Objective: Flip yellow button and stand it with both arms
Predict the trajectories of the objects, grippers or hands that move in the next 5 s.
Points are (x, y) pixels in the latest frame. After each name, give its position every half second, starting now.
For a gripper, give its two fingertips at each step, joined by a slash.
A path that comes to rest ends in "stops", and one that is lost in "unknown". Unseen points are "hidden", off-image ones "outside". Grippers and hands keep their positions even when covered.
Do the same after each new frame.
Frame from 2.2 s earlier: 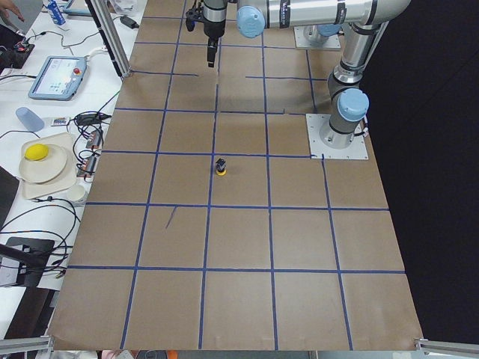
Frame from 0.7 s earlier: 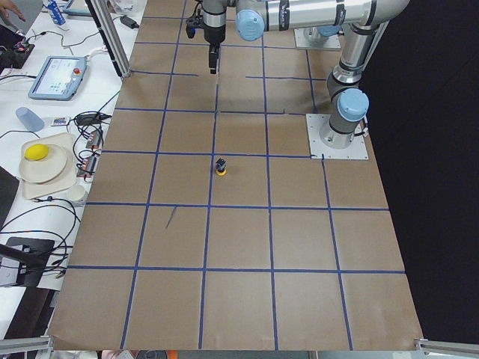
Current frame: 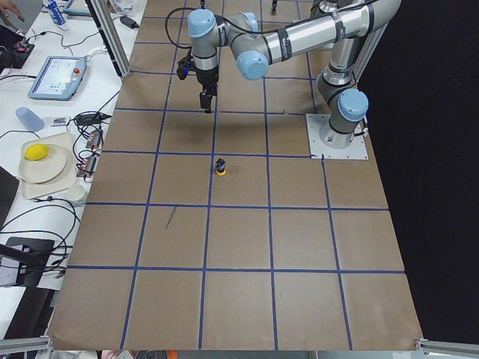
yellow push button with black body: (221, 167) (221, 167) (221, 167) (221, 167) (221, 167) (221, 165) (220, 141) (219, 117) hidden hidden hidden
robot's left gripper: (209, 113)/(215, 97) (200, 149)/(211, 133) (211, 166)/(223, 150) (215, 170)/(227, 155) (215, 172)/(226, 157) (218, 171)/(225, 161) (216, 164)/(222, 157) (217, 123)/(222, 115) (226, 73)/(229, 64) (227, 31)/(229, 22) (232, 6)/outside

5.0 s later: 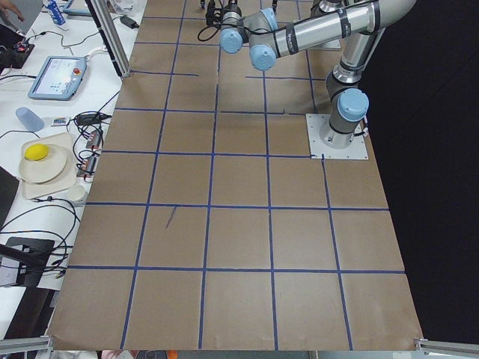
robot's left gripper: (232, 5)/outside outside outside outside outside outside outside (232, 2)/outside (233, 7)/outside (228, 23)/outside (224, 47)/(227, 24)
robot's right gripper: outside outside outside outside outside outside outside outside outside outside (238, 4)/(245, 1)

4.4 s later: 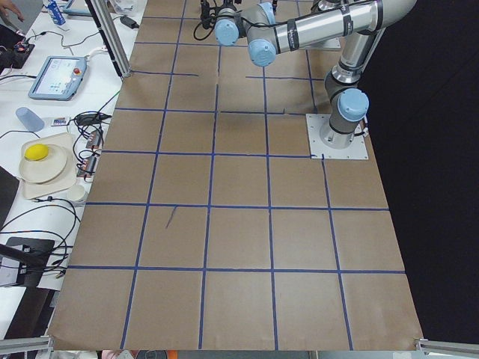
robot's left gripper: (229, 17)/outside (226, 41)/(228, 18) (223, 64)/(227, 45) (222, 67)/(229, 53) (216, 62)/(224, 49) (215, 59)/(221, 44) (214, 63)/(220, 48) (214, 63)/(220, 49) (217, 62)/(221, 47) stops
robot's right gripper: outside (238, 0)/outside (239, 6)/(246, 4) (244, 3)/(251, 0) outside outside outside outside outside outside outside

